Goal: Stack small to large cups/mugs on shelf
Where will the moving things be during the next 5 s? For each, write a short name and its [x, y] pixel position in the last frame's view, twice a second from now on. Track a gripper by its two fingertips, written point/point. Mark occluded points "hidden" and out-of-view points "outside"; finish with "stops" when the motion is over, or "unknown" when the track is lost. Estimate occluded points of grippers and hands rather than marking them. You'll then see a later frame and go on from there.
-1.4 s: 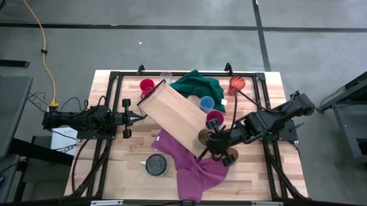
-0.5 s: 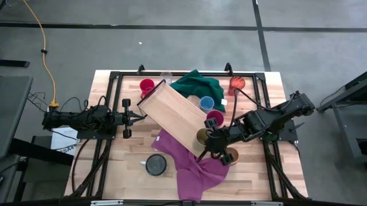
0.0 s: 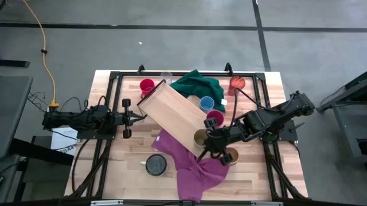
robot's left gripper: [145, 118]/[145, 118] [145, 118]/[145, 118] [145, 118]/[145, 118] [145, 118]/[145, 118] [145, 118]/[145, 118] [145, 118]/[145, 118] [145, 117]/[145, 117] [135, 111]/[135, 111] [113, 101]/[113, 101] [117, 101]/[117, 101] [121, 103]/[121, 103]
robot's right gripper: [204, 148]/[203, 145] [203, 148]/[202, 146] [202, 149]/[201, 146] [202, 143]/[201, 140] [215, 93]/[214, 89] [232, 43]/[233, 41] [241, 43]/[243, 42] [247, 44]/[250, 44] [240, 64]/[243, 64] [241, 88]/[243, 88] [244, 82]/[246, 83]

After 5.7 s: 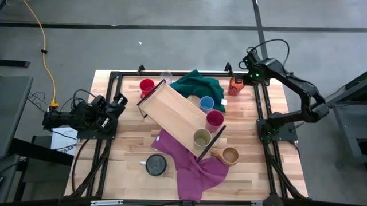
orange ribbed tumbler: [236, 86] [236, 86] [235, 86] [234, 86] [234, 82] [224, 82] [215, 82] [205, 82] [202, 90] [199, 99] [196, 108]
robot's left gripper: [125, 108]/[125, 108] [124, 112]/[124, 112] [124, 112]/[124, 112] [125, 112]/[125, 112] [126, 113]/[126, 113] [129, 114]/[129, 114] [130, 114]/[130, 114] [131, 115]/[131, 115] [132, 115]/[132, 115] [134, 117]/[134, 117] [134, 118]/[134, 118]
robot's right gripper: [244, 84]/[246, 84] [243, 85]/[244, 85] [242, 85]/[243, 86] [241, 85]/[241, 85] [242, 82]/[242, 82] [232, 75]/[232, 75] [220, 73]/[220, 73] [213, 75]/[213, 75] [203, 90]/[203, 90] [203, 96]/[203, 96] [201, 99]/[201, 99]

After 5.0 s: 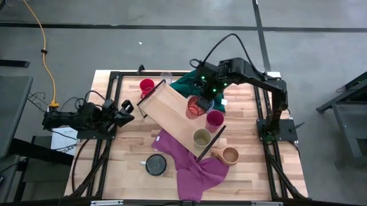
robot's left gripper: [134, 118]/[134, 118] [135, 119]/[135, 119] [135, 119]/[135, 120] [135, 119]/[135, 120] [135, 119]/[135, 119] [135, 119]/[135, 120] [135, 121]/[135, 121] [135, 121]/[135, 121] [126, 129]/[126, 129] [114, 138]/[114, 138] [108, 134]/[108, 134]
robot's right gripper: [201, 99]/[201, 99] [201, 101]/[201, 101] [200, 101]/[200, 101] [200, 102]/[200, 102] [201, 104]/[201, 104] [200, 104]/[201, 104] [200, 105]/[201, 104] [199, 104]/[200, 103] [191, 99]/[192, 97] [185, 63]/[186, 61] [190, 60]/[191, 58]

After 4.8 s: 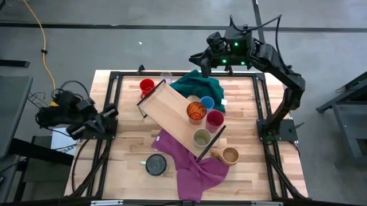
robot's left gripper: [104, 133]/[104, 133] [115, 139]/[115, 139] [123, 146]/[123, 146] [128, 151]/[128, 151] [131, 155]/[131, 155] [135, 157]/[134, 158] [138, 159]/[137, 164] [140, 160]/[139, 165] [143, 161]/[142, 166] [144, 166]/[143, 171] [147, 166]/[146, 168]
robot's right gripper: [189, 60]/[190, 58] [203, 55]/[204, 54] [231, 48]/[232, 46] [229, 52]/[231, 50] [228, 55]/[230, 53] [228, 55]/[230, 54] [229, 60]/[230, 58] stops

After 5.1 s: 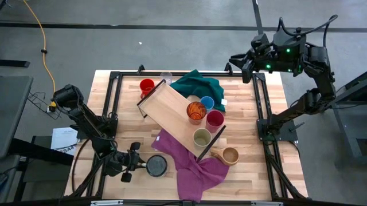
black and white mug: [156, 166] [157, 167] [158, 169] [159, 166] [162, 157] [167, 147] [169, 138] [172, 133] [175, 132] stops
robot's left gripper: [147, 166]/[146, 168] [147, 168]/[147, 169] [149, 169]/[148, 171] [150, 167]/[149, 169] [151, 156]/[151, 158] [156, 147]/[155, 149] [159, 138]/[159, 141] [162, 133]/[162, 135] [164, 130]/[164, 132] [167, 129]/[166, 131] [168, 129]/[168, 131]

